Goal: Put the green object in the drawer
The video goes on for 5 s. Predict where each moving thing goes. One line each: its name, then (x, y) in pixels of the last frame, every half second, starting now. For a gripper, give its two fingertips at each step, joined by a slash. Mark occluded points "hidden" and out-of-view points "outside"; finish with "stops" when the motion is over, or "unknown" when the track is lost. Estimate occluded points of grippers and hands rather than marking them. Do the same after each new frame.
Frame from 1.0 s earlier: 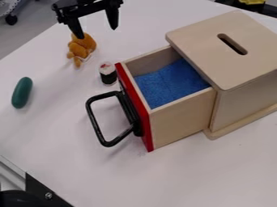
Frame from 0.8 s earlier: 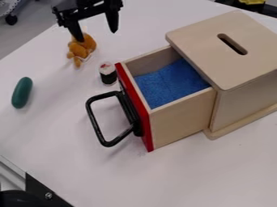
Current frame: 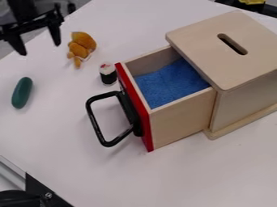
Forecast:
green toy cucumber: (22, 92) (22, 92) (22, 92) (11, 90) (11, 85) (8, 78) (24, 56) (75, 41) (130, 55) (156, 83) (163, 93)
black robot gripper: (24, 55)/(58, 46) (4, 72)/(31, 62) (0, 94)/(23, 87) (0, 99)/(31, 92) (3, 97)/(26, 92) (2, 90)/(21, 85) (17, 69)/(36, 63) (66, 56)/(87, 48) (121, 70)/(143, 62) (146, 97)/(169, 90) (154, 107)/(175, 100)

